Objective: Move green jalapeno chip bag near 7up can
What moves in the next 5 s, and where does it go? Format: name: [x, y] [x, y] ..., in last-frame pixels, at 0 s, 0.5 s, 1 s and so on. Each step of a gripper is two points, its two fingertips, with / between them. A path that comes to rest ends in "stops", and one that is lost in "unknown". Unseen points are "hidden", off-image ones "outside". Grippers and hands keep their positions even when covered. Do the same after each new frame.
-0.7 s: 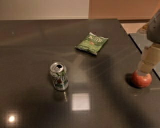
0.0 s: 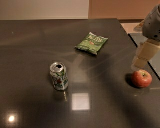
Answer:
green jalapeno chip bag: [92, 43] [92, 43] [92, 43] [92, 43] [92, 43] [92, 43] [92, 43] [91, 43] [91, 42] [91, 43] [90, 46]
robot gripper: [134, 69]/[135, 30] [124, 64]/[127, 29] [113, 59]/[119, 29] [108, 58]/[114, 30] [103, 56]/[110, 32] [97, 56]/[105, 33] [92, 58]/[100, 36] [92, 56]/[97, 40] [92, 53]/[95, 44] [93, 50]/[94, 48] [92, 51]/[92, 49]

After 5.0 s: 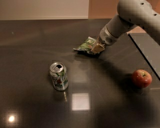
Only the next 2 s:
green jalapeno chip bag: [90, 46] [86, 53] [84, 60] [83, 64] [83, 66]
robot gripper: [92, 51]/[92, 49] [89, 59]/[90, 56] [89, 66]/[89, 64] [88, 73]/[88, 70] [88, 76]/[88, 73]

